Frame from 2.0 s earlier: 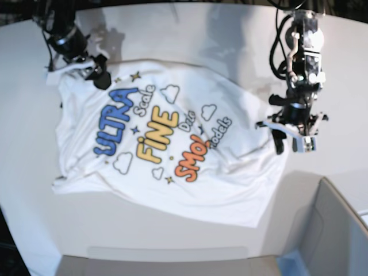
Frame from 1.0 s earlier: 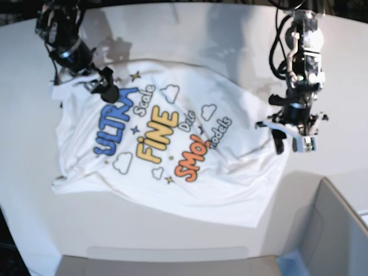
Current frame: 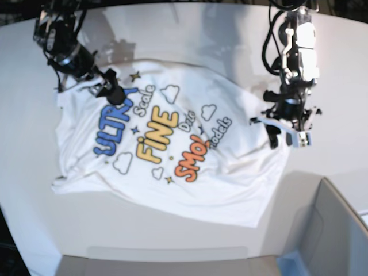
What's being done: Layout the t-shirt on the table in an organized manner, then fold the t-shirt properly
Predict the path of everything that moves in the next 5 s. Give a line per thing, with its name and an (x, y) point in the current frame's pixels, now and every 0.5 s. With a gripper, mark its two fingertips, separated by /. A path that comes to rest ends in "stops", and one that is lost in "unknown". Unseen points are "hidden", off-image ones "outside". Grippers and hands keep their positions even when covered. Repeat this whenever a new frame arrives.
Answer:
white printed t-shirt: (173, 140) (173, 140) (173, 140) (173, 140) (173, 140) (173, 141) (174, 143) (176, 144) (181, 150) (186, 154) (187, 155)
robot's left gripper: (275, 144)/(261, 145) (275, 144)/(261, 145) (276, 145)/(261, 147) (273, 136)/(259, 136) (273, 131)/(259, 131) (273, 131)/(259, 131) (273, 131)/(259, 131) (273, 132)/(259, 133) (272, 116)/(257, 116) stops
robot's right gripper: (118, 102)/(107, 93) (118, 105)/(107, 95) (118, 110)/(107, 100) (117, 99)/(106, 89) (91, 75)/(87, 61) (100, 93)/(95, 80) (106, 96)/(105, 95) (110, 112)/(109, 111) (102, 102)/(101, 102) (112, 163)/(112, 163) (123, 170)/(107, 163)

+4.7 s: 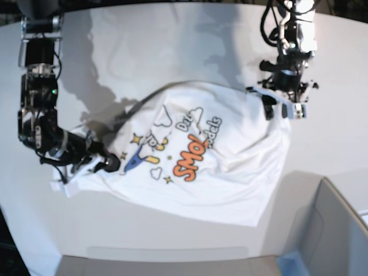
robot's left gripper: (271, 116)/(257, 116) (271, 115)/(257, 115) (267, 110)/(252, 110) (228, 103)/(214, 97) (215, 91)/(204, 83) (280, 131)/(264, 127) (283, 115)/(269, 113) (276, 112)/(262, 110) (267, 113)/(265, 113) (265, 111)/(262, 110) (295, 129)/(293, 129)
robot's right gripper: (117, 165)/(116, 165) (126, 171)/(105, 163) (102, 148)/(85, 140) (101, 110)/(80, 106) (121, 84)/(101, 82) (125, 81)/(102, 80) (125, 82)/(103, 80) (125, 87)/(102, 86) (125, 88)/(102, 87) stops

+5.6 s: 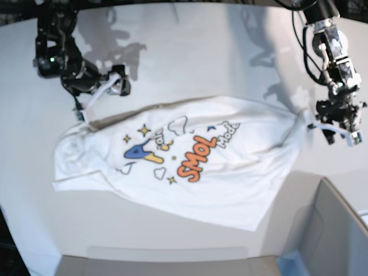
white printed t-shirt: (189, 158) (189, 158) (189, 158) (189, 158) (189, 158) (189, 158) (188, 156) (189, 158) (199, 172) stops
robot's left gripper: (323, 138)/(311, 141) (301, 127)/(287, 127) (240, 103)/(226, 96) (241, 102)/(227, 96) (241, 103)/(228, 96) (241, 103)/(228, 96) (241, 102)/(228, 95) (241, 101)/(227, 94) (241, 100)/(228, 93) (242, 104)/(229, 98) (242, 104)/(228, 98)
robot's right gripper: (124, 94)/(101, 93) (116, 99)/(93, 96) (108, 115)/(89, 107) (124, 123)/(106, 115) (136, 129)/(118, 119) (129, 135)/(127, 135) (134, 128)/(133, 128) (126, 145)/(125, 145) (135, 193)/(134, 193) (111, 214)/(96, 208) (145, 128)/(129, 128)

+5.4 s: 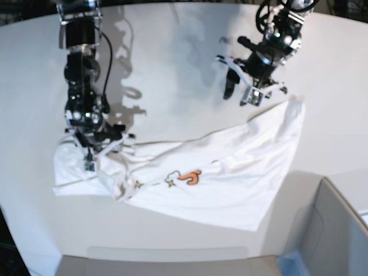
white printed t-shirt: (199, 172) (199, 172) (199, 172) (201, 171) (205, 165) (195, 156) (179, 145) (179, 144) (179, 148) (175, 150) (175, 150)
robot's left gripper: (234, 100)/(221, 93) (231, 98)/(218, 91) (231, 103)/(218, 96) (231, 106)/(218, 99) (231, 106)/(218, 98) (231, 97)/(218, 90) (220, 91)/(207, 83) stops
robot's right gripper: (118, 144)/(101, 142) (110, 154)/(94, 151) (118, 165)/(102, 162) (114, 164)/(113, 164) (137, 159)/(136, 159) (116, 134)/(115, 134) (107, 133)/(106, 132) (139, 92)/(126, 97) (107, 89)/(95, 91) (113, 92)/(101, 98) (86, 141)/(75, 136)

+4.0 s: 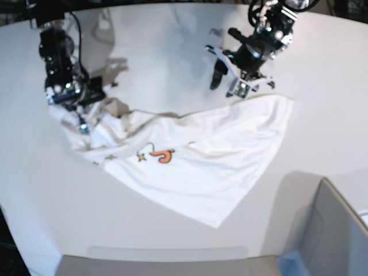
white printed t-shirt: (179, 148) (175, 150) (175, 150) (175, 150) (175, 150) (173, 149) (170, 147) stops
robot's left gripper: (219, 91)/(206, 83) (219, 92)/(207, 84) (219, 90)/(206, 82) (219, 90)/(206, 82) (219, 90)/(206, 82) (219, 91)/(206, 83) (268, 118)/(254, 117) (292, 113)/(285, 121) (294, 99)/(288, 107) (280, 97)/(274, 105) (269, 109)/(266, 114)
robot's right gripper: (107, 89)/(95, 91) (113, 92)/(101, 98) (86, 141)/(75, 136) (88, 139)/(80, 132) (91, 138)/(86, 133) (92, 142)/(91, 141) (81, 99)/(80, 98) (76, 95)/(75, 94) stops

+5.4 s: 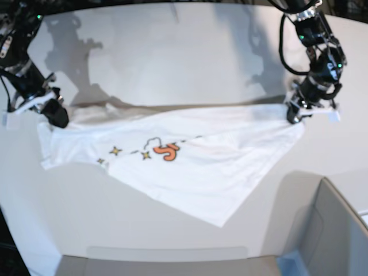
white printed t-shirt: (175, 148) (185, 145) (183, 144) (190, 147) (209, 151) (201, 129) (199, 137) (191, 173) (227, 241) (223, 208) (213, 158)
robot's left gripper: (281, 120)/(280, 121) (303, 126)/(302, 127) (300, 127)/(300, 128) (287, 149)/(287, 150) (316, 130)/(316, 130) (317, 127)/(317, 128) (328, 144)/(328, 145) (333, 228)/(333, 229) outside (335, 180)/(335, 181) (313, 123)/(313, 123)
robot's right gripper: (64, 120)/(63, 119) (52, 145)/(52, 145) (43, 121)/(42, 121) (86, 179)/(86, 179) (169, 102)/(168, 102) (169, 35)/(169, 36) (164, 113)/(163, 113) (88, 251)/(87, 251) outside (86, 211)/(85, 211) (118, 114)/(117, 114)

